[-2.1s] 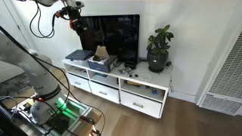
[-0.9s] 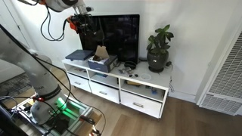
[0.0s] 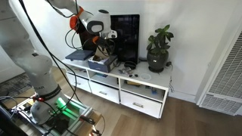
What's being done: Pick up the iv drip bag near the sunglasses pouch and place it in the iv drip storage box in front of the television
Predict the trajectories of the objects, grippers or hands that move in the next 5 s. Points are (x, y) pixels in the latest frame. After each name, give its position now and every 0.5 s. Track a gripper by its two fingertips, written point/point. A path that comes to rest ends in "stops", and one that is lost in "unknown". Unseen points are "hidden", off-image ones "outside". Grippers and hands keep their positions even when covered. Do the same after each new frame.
gripper: (111, 55)/(104, 51) (112, 57)/(105, 53) (116, 59)/(110, 54) (124, 61)/(118, 57) (128, 63)/(122, 59) (129, 66)/(124, 62) (129, 67)/(123, 63) (129, 70)/(124, 65) (129, 72)/(125, 67) stops

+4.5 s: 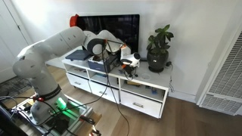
clear plastic IV drip bag: (126, 70) (126, 70) (126, 70) (126, 70) (126, 70) (125, 68) (123, 66) (117, 61) (112, 57) (108, 54) (106, 53)
gripper: (129, 71)/(125, 67) (127, 70)/(126, 68) (126, 68)/(126, 68) (126, 64)/(126, 64) (125, 60)/(125, 60) (124, 59)/(124, 59) (121, 55)/(121, 55) (115, 50)/(114, 50) (106, 47)/(106, 47) (102, 48)/(102, 48) (102, 48)/(102, 48)

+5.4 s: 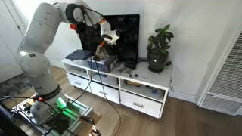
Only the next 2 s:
clear plastic IV drip bag: (105, 53) (102, 55) (101, 56) stops
gripper: (101, 48)/(101, 48) (100, 50)/(100, 50) (100, 54)/(100, 54) (101, 56)/(100, 55) (102, 54)/(99, 51)

